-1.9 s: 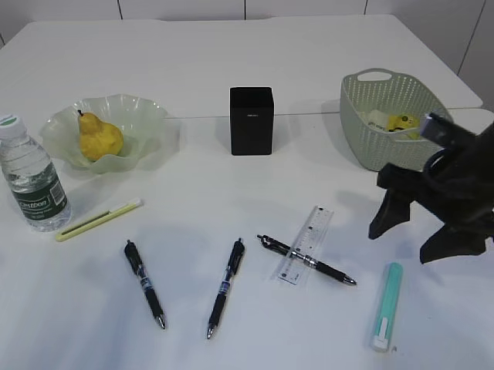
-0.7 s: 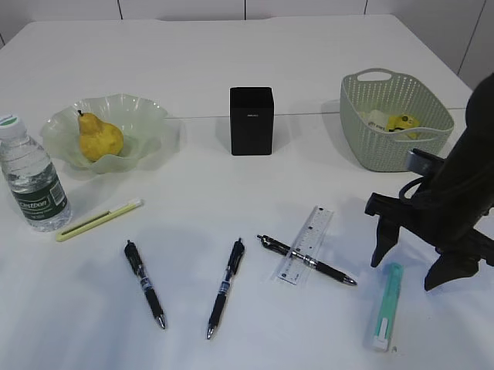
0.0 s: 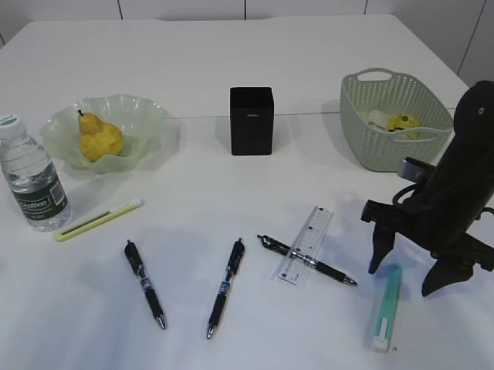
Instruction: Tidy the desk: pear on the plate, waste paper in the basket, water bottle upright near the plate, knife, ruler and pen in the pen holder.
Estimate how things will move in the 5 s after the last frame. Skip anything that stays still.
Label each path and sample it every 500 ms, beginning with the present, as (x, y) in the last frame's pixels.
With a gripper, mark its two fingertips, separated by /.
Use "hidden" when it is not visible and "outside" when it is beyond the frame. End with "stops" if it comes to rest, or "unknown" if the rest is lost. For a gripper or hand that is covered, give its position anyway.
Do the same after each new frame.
robot's right gripper: (373, 271)/(421, 291) (373, 272)/(421, 293) (371, 278)/(418, 299) (372, 278)/(420, 298) (373, 280)/(420, 300) (374, 280)/(421, 300) (374, 282)/(422, 301) (375, 282)/(422, 302) (375, 283)/(422, 302) (375, 283)/(422, 302) (380, 286)/(419, 301)

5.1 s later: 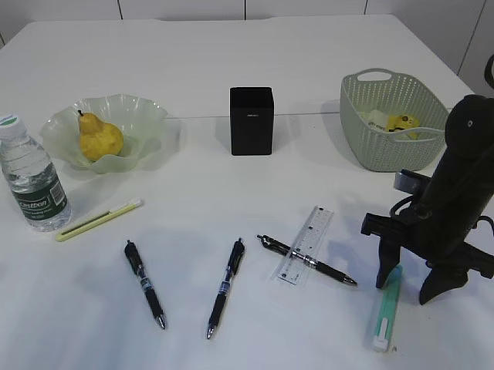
teal utility knife: (387, 307) (388, 307) (388, 307) (390, 307) (391, 307) (390, 310) (388, 313) (392, 317) (401, 319) (390, 291) (367, 244)
robot's right gripper: (380, 286)/(419, 300) (381, 286)/(420, 300) (385, 285)/(415, 296) (385, 284)/(414, 295) (390, 286)/(410, 294) (389, 295)/(403, 301) (387, 293)/(400, 299) (387, 292)/(400, 297) (396, 295)/(410, 300) (399, 287)/(413, 290) (368, 224)/(381, 228)

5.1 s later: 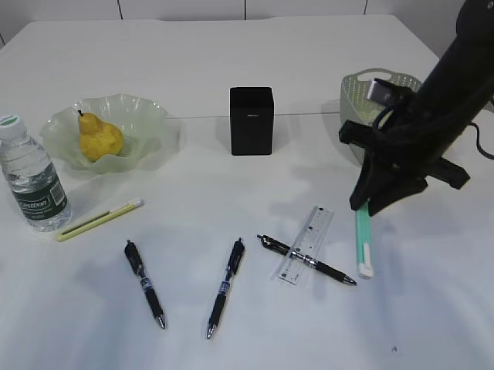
teal utility knife: (363, 236) (314, 172) (281, 124) (248, 77) (240, 63) (237, 57) (234, 44) (231, 29) (228, 15) hidden hidden
robot's left gripper: outside outside outside outside outside outside/(1, 115) (18, 89)/(42, 110) (90, 92)/(110, 107) (121, 112)/(139, 127) (138, 50)/(158, 65) outside/(175, 15)
robot's right gripper: (357, 209)/(369, 214) (313, 140)/(323, 148) (277, 97)/(285, 109) (258, 53)/(264, 69) (254, 38)/(259, 55) (254, 37)/(259, 54) (254, 37)/(259, 54) (252, 26)/(256, 43) (250, 7)/(252, 26) outside outside

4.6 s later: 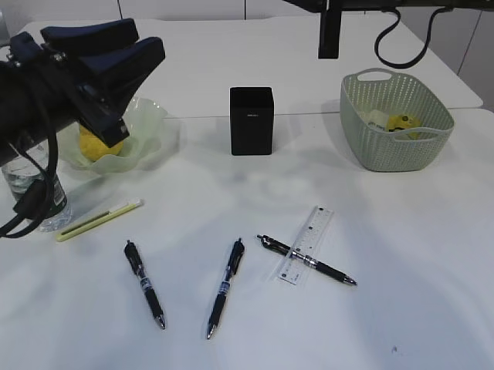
robot's left gripper: (141, 31)/(162, 45) outside/(169, 8) outside outside outside outside outside outside outside outside outside

